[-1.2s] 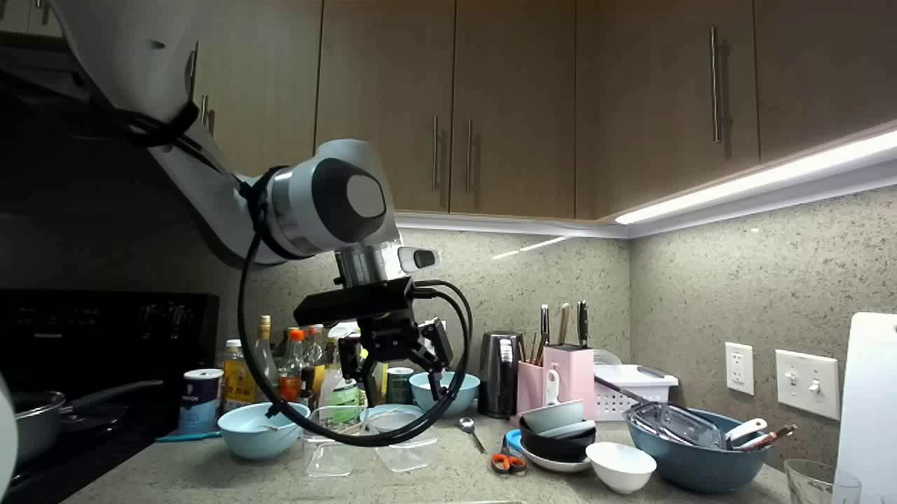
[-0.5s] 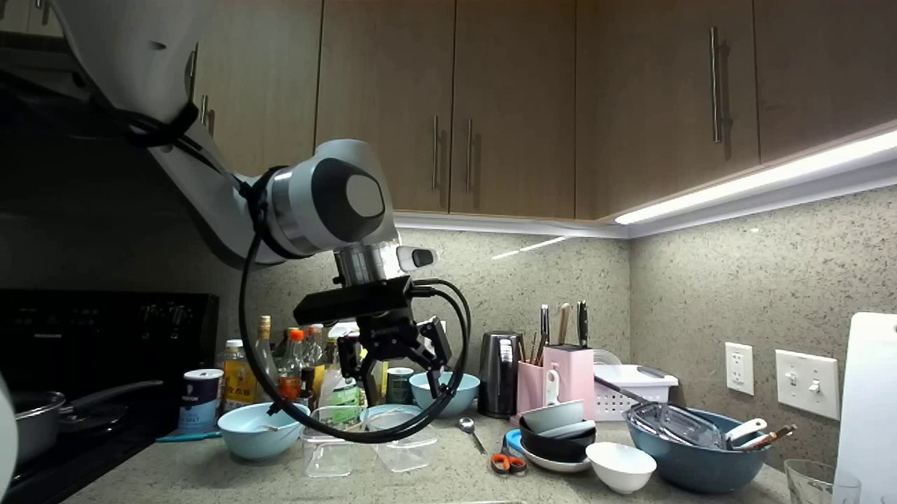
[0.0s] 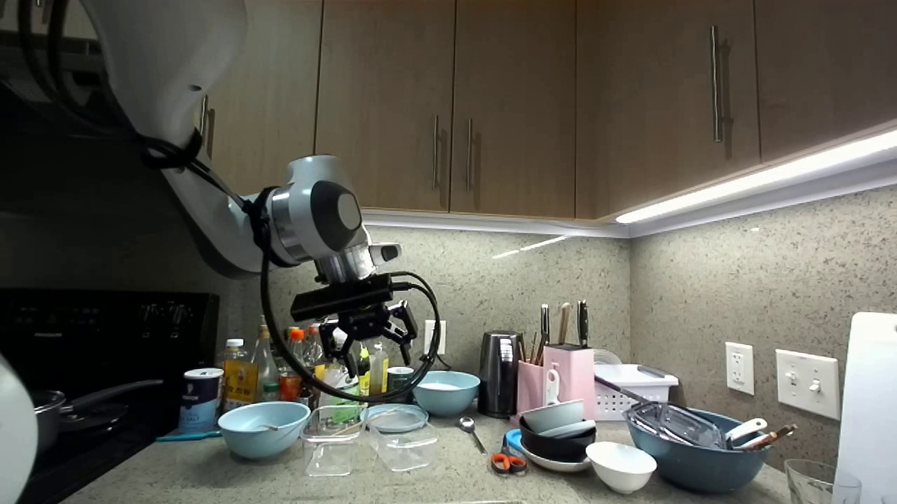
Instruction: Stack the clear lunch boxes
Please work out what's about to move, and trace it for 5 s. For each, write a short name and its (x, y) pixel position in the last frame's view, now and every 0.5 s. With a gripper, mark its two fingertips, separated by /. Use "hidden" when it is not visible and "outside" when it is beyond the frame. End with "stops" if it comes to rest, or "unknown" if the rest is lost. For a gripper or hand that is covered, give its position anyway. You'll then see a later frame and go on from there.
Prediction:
shallow clear lunch box: (404, 447) (404, 447) (404, 447) (404, 447) (404, 447) (404, 447) (404, 447) (404, 447) (404, 445) (405, 424) (403, 400)
gripper: (406, 365)/(357, 377) (407, 365)/(358, 376) (397, 396)/(347, 410) (397, 420)/(352, 434) (390, 426)/(346, 440) (404, 438)/(368, 454) (402, 439)/(369, 453) (394, 470)/(368, 479) (388, 467)/(379, 471) (384, 451)/(381, 452) (389, 419)/(386, 420)

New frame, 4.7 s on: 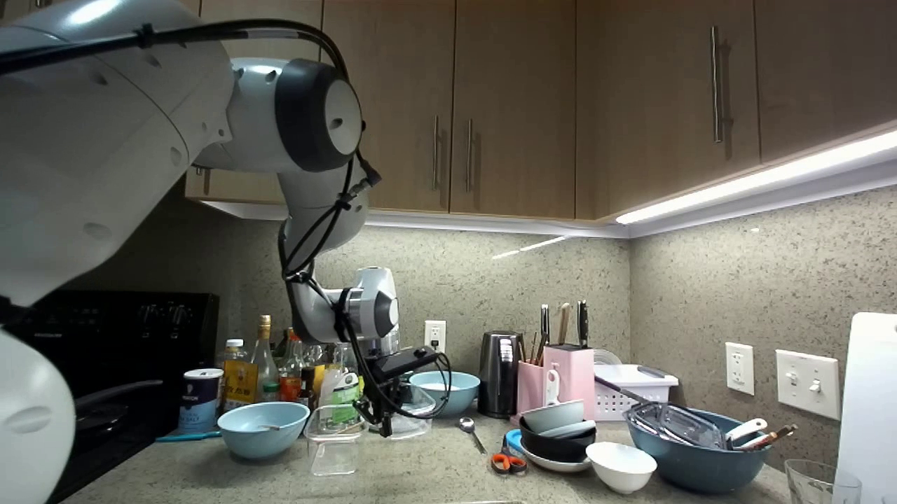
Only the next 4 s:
shallow clear lunch box: (405, 413) (397, 391) (341, 391) (335, 399) (342, 408) (349, 410) stops
gripper: (387, 435)/(384, 437) (382, 414)/(379, 415) (314, 410)/(311, 412) (302, 418)/(299, 419) (318, 428)/(315, 429) (327, 425)/(324, 426) (342, 415)/(321, 421) (352, 390)/(315, 402) (335, 355)/(295, 368)

